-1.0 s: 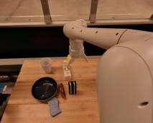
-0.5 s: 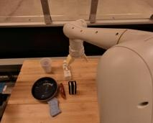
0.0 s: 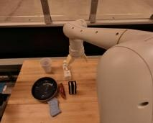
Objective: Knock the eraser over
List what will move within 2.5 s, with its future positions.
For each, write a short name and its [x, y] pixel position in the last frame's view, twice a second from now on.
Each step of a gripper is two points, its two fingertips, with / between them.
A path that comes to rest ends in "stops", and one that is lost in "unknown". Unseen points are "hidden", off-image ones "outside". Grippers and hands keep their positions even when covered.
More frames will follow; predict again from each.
robot's right gripper: [69, 68]/[85, 62] [70, 68]/[85, 63] [74, 67]/[81, 65] [79, 71]/[80, 70] [80, 82]/[81, 82] [78, 92]/[79, 92]

